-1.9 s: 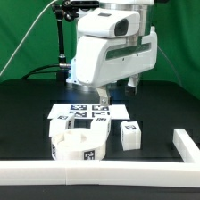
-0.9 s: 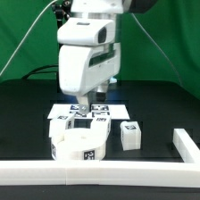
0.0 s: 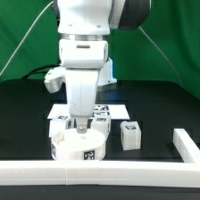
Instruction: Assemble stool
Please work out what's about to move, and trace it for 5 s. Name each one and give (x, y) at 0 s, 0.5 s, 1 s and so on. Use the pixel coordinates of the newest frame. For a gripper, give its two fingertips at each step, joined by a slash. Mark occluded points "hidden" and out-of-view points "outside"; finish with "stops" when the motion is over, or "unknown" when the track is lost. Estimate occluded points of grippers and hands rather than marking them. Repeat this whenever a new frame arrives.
white round stool seat: (79, 146) (79, 146) (79, 146) (78, 148) (77, 149) (87, 151) (110, 155) (129, 156) (148, 157) (158, 157) (157, 157)
white threaded stool leg: (131, 135) (131, 135) (131, 135) (131, 135) (131, 135) (131, 135) (131, 135) (133, 134) (136, 133) (140, 131) (141, 131)
gripper: (81, 131)/(82, 118) (79, 138)/(79, 124) (78, 145)/(79, 129) (78, 138)/(78, 136) (77, 137)/(77, 137) (82, 139)/(82, 138) (110, 145)/(110, 144) (115, 145)/(115, 144) (140, 145)/(139, 144) (151, 145)/(150, 144) (153, 147)/(148, 137)

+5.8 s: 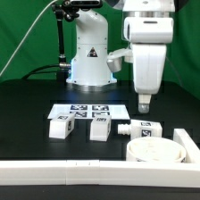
gripper: (143, 109)/(142, 100) (142, 111)/(140, 102) (151, 111)/(151, 104) (159, 110)/(159, 102) (162, 110)/(161, 99) (163, 110)/(160, 98) (164, 112)/(162, 97) (160, 121)/(157, 103) (156, 125)/(151, 105) (155, 127)/(151, 108) (157, 129)/(152, 111)

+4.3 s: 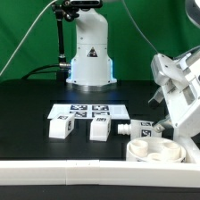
white round stool seat: (156, 156) (156, 156) (156, 156) (156, 156) (156, 155) (152, 153) (152, 154) (150, 155) (143, 155) (140, 155) (140, 155)
gripper: (156, 127)/(152, 108) (156, 128)/(151, 109) (156, 130)/(152, 112) (155, 131)/(151, 114) (153, 133)/(150, 117) (154, 132)/(151, 116) (153, 129)/(150, 111) (148, 128)/(146, 110) (141, 131)/(141, 113) (141, 125)/(140, 118) (140, 120)/(140, 120)

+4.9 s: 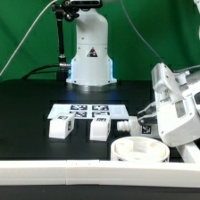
white threaded stool leg: (142, 127) (142, 127) (142, 127) (142, 127) (142, 127) (142, 127) (142, 127) (142, 127) (141, 126) (141, 126) (140, 114)
gripper: (140, 121)/(140, 120) (140, 121)/(140, 120) (139, 122)/(139, 110) (139, 124)/(140, 106) (140, 124)/(141, 107) (145, 127)/(144, 110) (150, 126)/(146, 110) (148, 128)/(144, 113) (146, 128)/(143, 115) (145, 126)/(143, 118) (143, 112)/(142, 105)

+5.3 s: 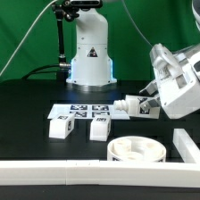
white threaded stool leg: (139, 107) (140, 97) (138, 87) (136, 86) (128, 88) (126, 84) (123, 84) (120, 86) (121, 90) (126, 93) (123, 92)
gripper: (143, 105)/(142, 98) (142, 100)/(142, 94) (139, 79)/(140, 73) (129, 85)/(136, 78) (122, 89)/(130, 82) (118, 82)/(129, 73) (102, 89)/(114, 81) (105, 88)/(118, 79) (115, 92)/(129, 83) (114, 96)/(127, 87) (111, 92)/(126, 87)

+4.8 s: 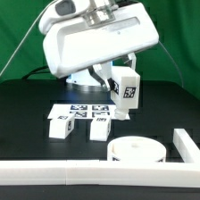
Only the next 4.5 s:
white threaded stool leg: (125, 91) (120, 94) (118, 93) (117, 91) (148, 82) (136, 88) (129, 97) (131, 115) (130, 119) (133, 128)
gripper: (112, 89)/(128, 83) (108, 93)/(124, 88) (106, 92)/(122, 87) (104, 90)/(122, 85) (135, 81)/(153, 75) (121, 90)/(140, 85) (114, 96)/(134, 91) (118, 112)/(137, 106) (117, 116)/(136, 111) (121, 126)/(140, 120)

